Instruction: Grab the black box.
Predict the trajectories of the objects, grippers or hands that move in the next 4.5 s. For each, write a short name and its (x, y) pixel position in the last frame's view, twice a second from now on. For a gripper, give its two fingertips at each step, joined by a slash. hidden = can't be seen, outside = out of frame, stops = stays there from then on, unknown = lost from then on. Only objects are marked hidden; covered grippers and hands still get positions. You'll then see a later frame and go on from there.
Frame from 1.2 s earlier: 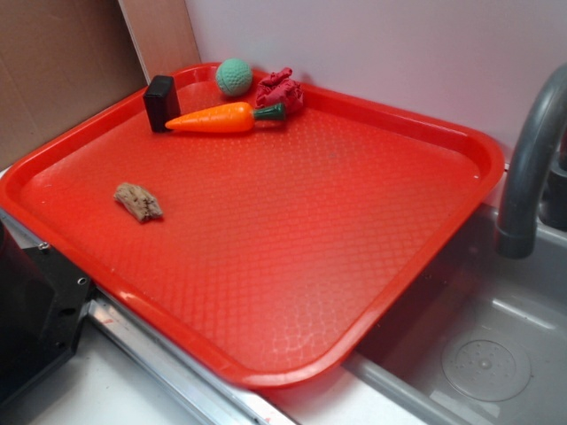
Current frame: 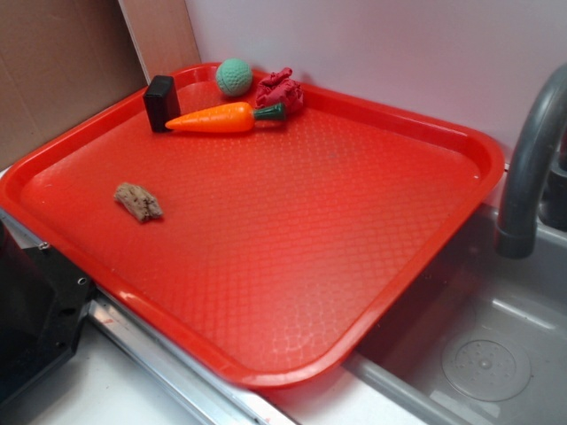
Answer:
robot gripper: outside outside (114, 41)/(163, 45) (120, 56)/(166, 56) (127, 68)/(171, 66) (134, 76)/(176, 74) (136, 95)/(176, 95) (140, 111)/(181, 113) (151, 113)/(186, 115) (152, 114)/(179, 117)

